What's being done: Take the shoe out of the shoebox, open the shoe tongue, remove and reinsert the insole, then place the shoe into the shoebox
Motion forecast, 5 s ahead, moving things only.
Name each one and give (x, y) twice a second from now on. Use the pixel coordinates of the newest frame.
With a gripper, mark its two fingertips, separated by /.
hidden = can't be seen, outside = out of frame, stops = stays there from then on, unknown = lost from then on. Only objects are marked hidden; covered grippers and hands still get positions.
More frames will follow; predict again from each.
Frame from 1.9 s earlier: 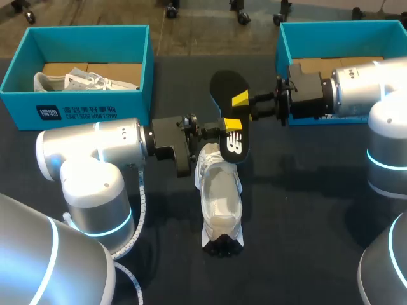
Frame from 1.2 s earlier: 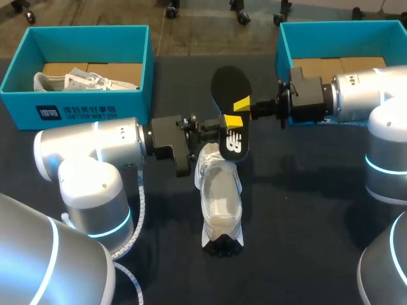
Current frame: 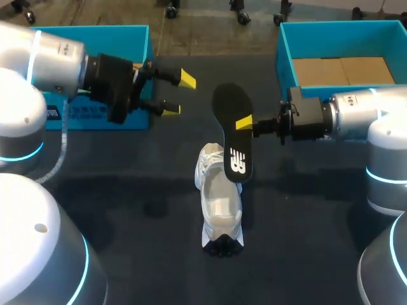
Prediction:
robot's left gripper: (194, 85)/(180, 109) (210, 68)/(183, 89) (225, 78)/(189, 93) (233, 86)/(194, 91) (244, 83)/(205, 88) (227, 79)/(190, 94) (211, 82)/(180, 106) (193, 82)/(175, 111) (191, 93)/(185, 123) (204, 98)/(205, 126) (224, 105)/(224, 124)

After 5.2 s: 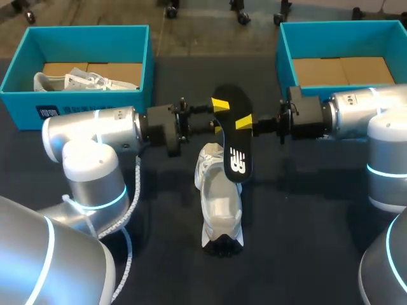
black insole with white logo: (234, 131) (234, 131) (233, 133) (227, 141) (216, 145) (214, 154) (214, 175) (213, 183) (212, 191) (210, 202) (208, 211)
robot's left gripper: (229, 107)/(229, 121) (236, 109)/(236, 117) (238, 112)/(238, 114) (231, 122)/(230, 124) (223, 126)/(222, 128) (221, 134)/(221, 136) (222, 156)/(222, 159) (221, 162)/(221, 165) (218, 171)/(218, 174) (218, 189)/(217, 191) (217, 195)/(217, 198)
robot's right gripper: (236, 127)/(236, 128) (236, 127)/(236, 128) (236, 126)/(237, 130) (252, 130)/(258, 140) (270, 131)/(275, 139) (276, 150)/(281, 142) (280, 179)/(277, 158) (286, 188)/(277, 162) (276, 213)/(265, 185) (264, 218)/(259, 189) (256, 217)/(252, 188)

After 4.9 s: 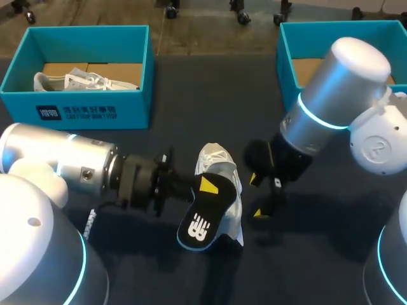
black insole with white logo: (208, 210) (209, 212) (210, 214) (211, 211) (213, 212) (214, 206) (218, 204) (223, 203) stops
robot's left gripper: (217, 192)/(216, 194) (217, 201)/(217, 203) (219, 203)/(219, 205) (222, 205)/(222, 207) (221, 209)/(221, 212) (220, 207)/(220, 209) (222, 204)/(222, 206) (226, 201)/(226, 203) (229, 199)/(229, 204) (231, 197)/(231, 208) (231, 205)/(230, 207)
robot's right gripper: (259, 217)/(255, 188) (250, 223)/(248, 192) stops

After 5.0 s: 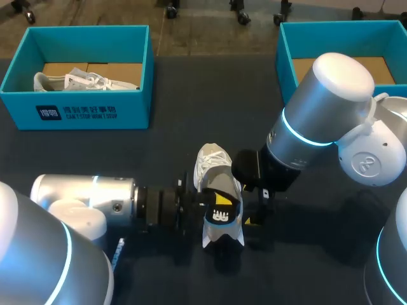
black insole with white logo: (221, 203) (222, 200) (222, 196) (222, 194) (222, 190) (222, 188) stops
robot's left gripper: (231, 205)/(230, 207) (232, 199)/(232, 201) (231, 194)/(231, 204) (229, 203)/(229, 205) (230, 197)/(230, 199) (230, 191)/(230, 203) (227, 203)/(227, 205) (231, 197)/(231, 199) (233, 199)/(232, 205) (230, 198)/(229, 200) (233, 192)/(232, 202)

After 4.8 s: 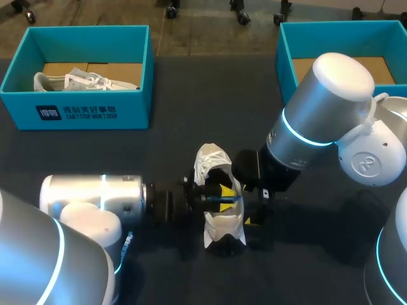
robot's left gripper: (235, 196)/(234, 201) (229, 192)/(227, 204) (223, 198)/(218, 209) (221, 202)/(214, 213) (211, 199)/(201, 209) (196, 191)/(182, 197) (174, 182)/(174, 182) (178, 188)/(178, 188) (188, 186)/(187, 186) (202, 179)/(201, 179) (213, 189)/(212, 189)
robot's right gripper: (249, 224)/(248, 193) (249, 224)/(248, 193) (249, 224)/(248, 193) (264, 215)/(259, 186) (288, 207)/(281, 177) (296, 207)/(287, 176) (296, 207)/(287, 176) (311, 202)/(300, 171) (320, 204)/(309, 173) stops

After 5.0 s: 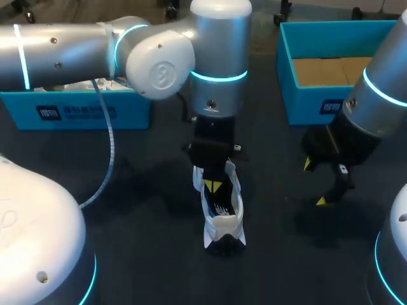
robot's left gripper: (213, 189)/(212, 189) (214, 200)/(214, 199) (211, 205)/(210, 205) (214, 211)/(213, 211) (221, 213)/(220, 213) (215, 207)/(214, 207) (213, 210)/(212, 210) (225, 211)/(225, 211) (218, 203)/(217, 203) (212, 210)/(212, 209) (210, 205)/(210, 205)
robot's right gripper: (321, 204)/(309, 173) (338, 202)/(326, 171) (343, 203)/(331, 171) stops

